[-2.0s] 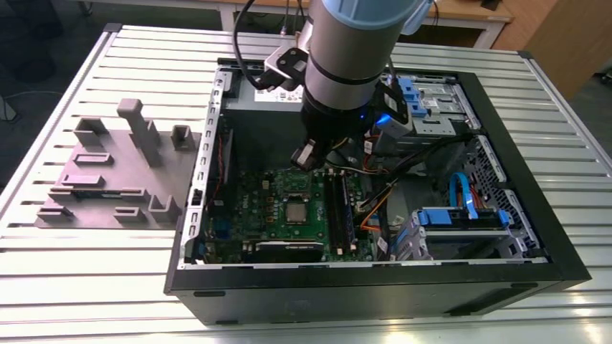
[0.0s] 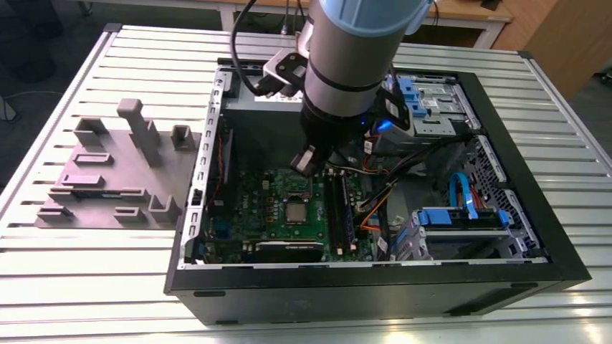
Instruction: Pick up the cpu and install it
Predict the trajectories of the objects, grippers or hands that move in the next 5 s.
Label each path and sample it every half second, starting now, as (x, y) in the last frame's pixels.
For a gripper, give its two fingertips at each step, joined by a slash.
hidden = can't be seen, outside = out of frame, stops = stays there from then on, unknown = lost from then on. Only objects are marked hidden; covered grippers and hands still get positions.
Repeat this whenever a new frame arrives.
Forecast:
gripper: (318, 170)/(318, 170) (318, 172)/(318, 172) (318, 173)/(318, 173) (318, 175)/(318, 175) (318, 176)/(318, 176) (318, 177)/(318, 177) (318, 179)/(318, 179) (318, 181)/(318, 181) stops

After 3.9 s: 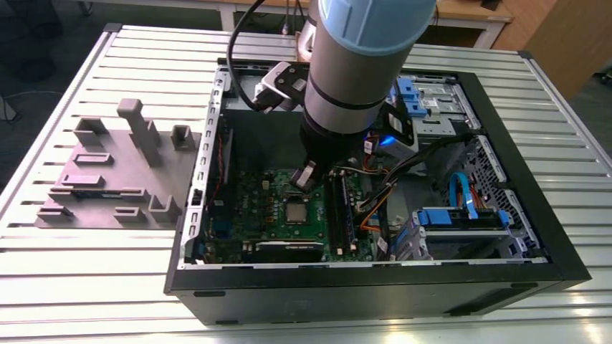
metal CPU socket load plate: (296, 191) (296, 192) (296, 194) (296, 201) (296, 214) stops

